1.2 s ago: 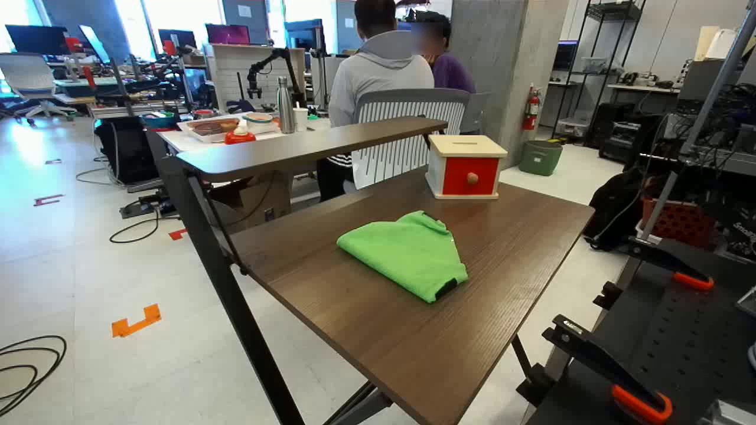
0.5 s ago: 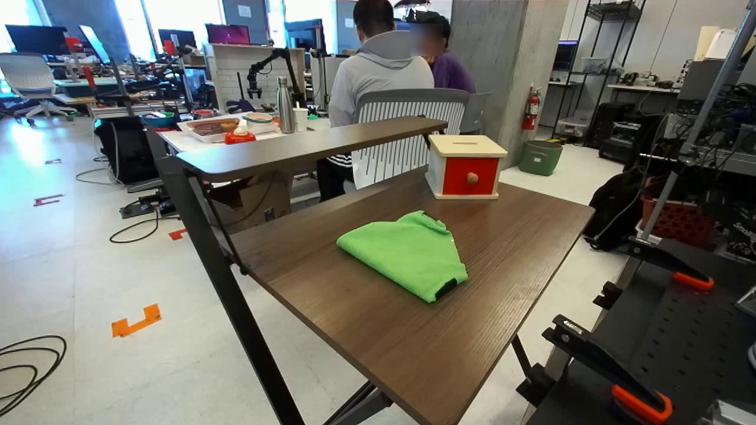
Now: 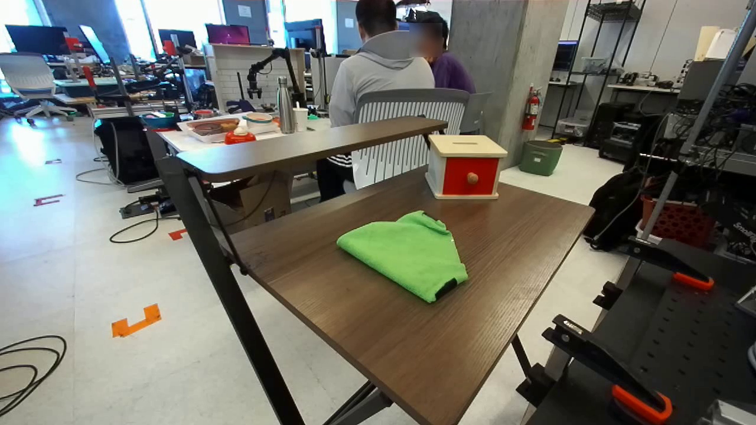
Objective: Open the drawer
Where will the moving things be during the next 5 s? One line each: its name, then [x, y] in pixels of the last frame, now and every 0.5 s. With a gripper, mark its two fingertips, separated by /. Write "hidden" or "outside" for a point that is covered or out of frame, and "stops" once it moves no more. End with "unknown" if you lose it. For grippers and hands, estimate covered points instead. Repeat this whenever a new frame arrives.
gripper: outside [680, 0]/outside [575, 106]/[520, 99] [530, 142]/[481, 135] [512, 163]/[467, 158] [501, 174]/[459, 171] [497, 176]/[456, 175] [487, 184]/[462, 183] [479, 185]/[467, 185] [481, 187]/[469, 187] [491, 195]/[479, 195]

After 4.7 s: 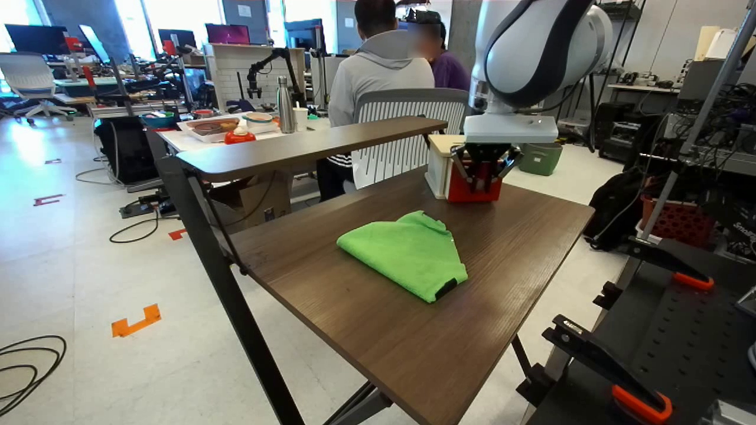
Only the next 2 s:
gripper: [485, 191]/[473, 191] [494, 196]/[482, 196] [498, 200]/[485, 200] [512, 211]/[487, 213] [534, 209]/[488, 215]

